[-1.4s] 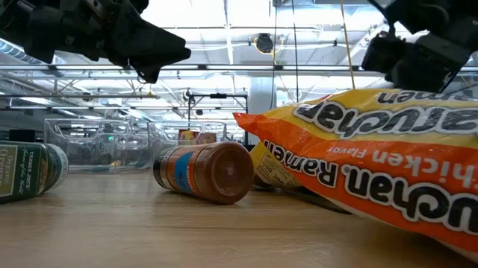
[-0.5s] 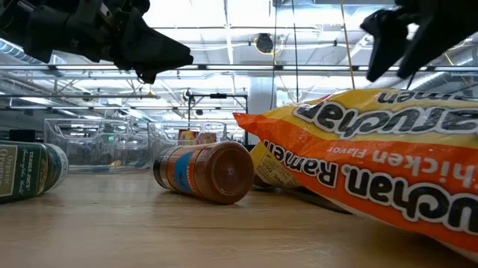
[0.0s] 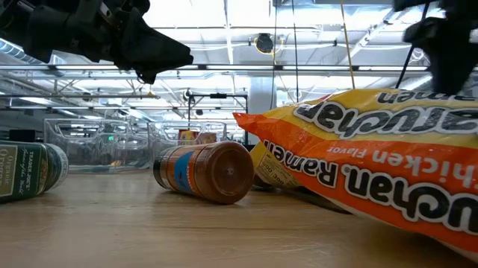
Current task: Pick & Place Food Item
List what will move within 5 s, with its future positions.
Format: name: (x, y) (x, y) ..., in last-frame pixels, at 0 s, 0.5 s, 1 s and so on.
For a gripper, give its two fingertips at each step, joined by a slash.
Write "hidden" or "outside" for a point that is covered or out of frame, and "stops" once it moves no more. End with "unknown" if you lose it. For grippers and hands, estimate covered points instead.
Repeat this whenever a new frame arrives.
pink and green snack packet: hidden hidden hidden hidden hidden hidden hidden (299, 65) (289, 77) (282, 96) (276, 105)
robot's left gripper: (194, 59)/(190, 52) (193, 60)/(190, 51) (192, 61)/(189, 52) (187, 64)/(182, 54) (188, 67)/(185, 58) (189, 67)/(186, 59) (204, 29)/(202, 22) (247, 23)/(247, 10) (285, 51)/(288, 37) (282, 65)/(284, 61) (279, 70)/(280, 68)
robot's right gripper: outside/(443, 105) outside outside/(450, 110) outside/(447, 136) (450, 145)/(439, 132) (398, 124)/(398, 124) (354, 60)/(354, 60) (295, 28)/(295, 28) (284, 37)/(284, 37) (280, 53)/(280, 53) (273, 66)/(273, 66)

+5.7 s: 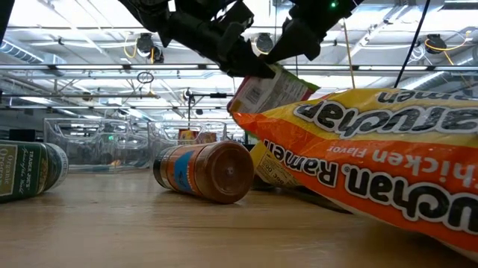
pink and green snack packet: (272, 100) (272, 96) (248, 75) (203, 77) (199, 95) (199, 109) (198, 124) (198, 136) (196, 139) stops
robot's left gripper: (274, 77)/(274, 76) (275, 74)/(275, 74) (252, 53)/(252, 53) (212, 57)/(212, 57) (207, 77)/(207, 77) (212, 104)/(212, 104) (211, 121)/(211, 121) (209, 121)/(210, 122) (204, 121)/(207, 123) (203, 118)/(209, 121) (197, 116)/(205, 121)
robot's right gripper: (268, 61)/(268, 61) (268, 60)/(268, 60) (277, 33)/(282, 29) (291, 33)/(299, 34) (293, 44)/(299, 50) (296, 53)/(301, 59) stops

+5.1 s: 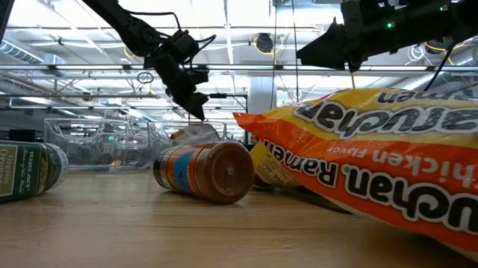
robot's left gripper: (197, 113)/(205, 118) (203, 59)/(211, 56) (190, 39)/(191, 30) (170, 36)/(165, 25) (169, 28)/(161, 13) (170, 17)/outside (173, 16)/outside (178, 31)/(169, 14) (188, 63)/(178, 47) (184, 76)/(174, 64) (149, 87)/(146, 71)
robot's right gripper: (297, 56)/(301, 62) (296, 57)/(301, 63) (285, 73)/(291, 77) (275, 83)/(283, 87) (272, 83)/(278, 90) (273, 96)/(276, 104) (275, 100)/(278, 109) (272, 88)/(274, 95) (268, 70)/(271, 75) (269, 59)/(267, 67) (276, 49)/(270, 58)

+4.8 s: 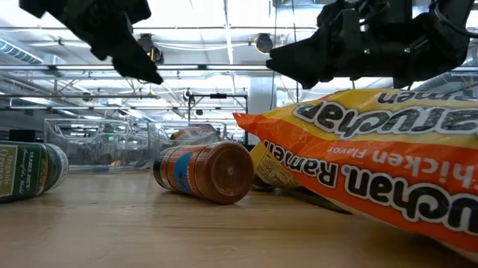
green-labelled spice jar: (21, 171) (21, 171) (21, 171) (21, 171) (21, 171) (18, 171) (12, 171) (7, 171) (15, 172) (21, 172) (37, 154)
robot's left gripper: (164, 82)/(157, 71) (122, 89)/(119, 68) (90, 87)/(96, 57) (4, 54)/(40, 29) outside outside outside outside outside outside outside
robot's right gripper: (270, 55)/(267, 63) (279, 41)/(271, 51) outside/(280, 16) (344, 8)/(315, 35) outside/(406, 15) outside/(440, 3) outside/(427, 9) outside/(411, 14) outside/(411, 14) outside/(404, 17) outside/(385, 3)

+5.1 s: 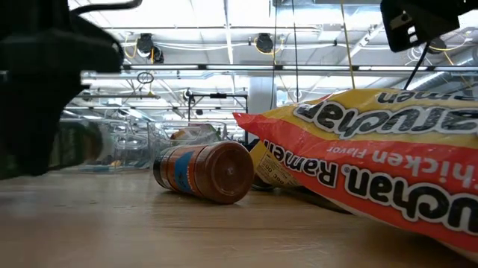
green-labelled spice jar: (40, 149) (127, 118) (211, 108) (258, 100) (264, 89) (265, 63) (270, 60) (271, 66) (270, 72) (285, 58) (297, 57)
robot's left gripper: outside/(25, 173) (113, 138)/(133, 140) (201, 131)/(214, 131) (249, 125)/(258, 124) (256, 112)/(263, 112) (259, 85)/(266, 81) (265, 81)/(272, 76) (264, 83)/(276, 76) (260, 38)/(274, 15) outside (189, 2)/outside
robot's right gripper: outside outside/(335, 6) outside (311, 23)/(293, 41) (295, 36)/(280, 53) (287, 31)/(274, 48) (287, 40)/(277, 52) (288, 46)/(279, 56) (283, 54)/(276, 62) (299, 38)/(295, 47) (306, 41)/(306, 47)

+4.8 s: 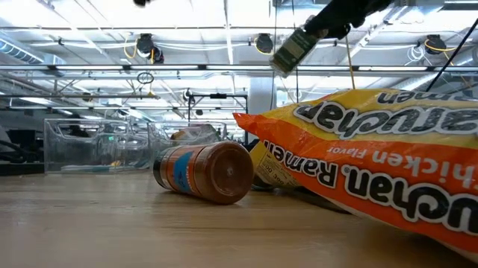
green-labelled spice jar: (297, 47) (296, 73) (308, 88) hidden hidden hidden hidden hidden hidden hidden hidden
robot's left gripper: outside (189, 26)/outside (196, 38)/(198, 14) (202, 47)/(203, 25) (202, 50)/(203, 29) stops
robot's right gripper: (304, 31)/(303, 39) (298, 60)/(301, 63) (307, 74)/(310, 75) (318, 99)/(318, 98) (330, 109)/(330, 108) (326, 119)/(325, 117) (324, 123)/(324, 121) (322, 129)/(322, 128) (322, 137)/(323, 136) (320, 136)/(321, 135) (316, 135)/(318, 134)

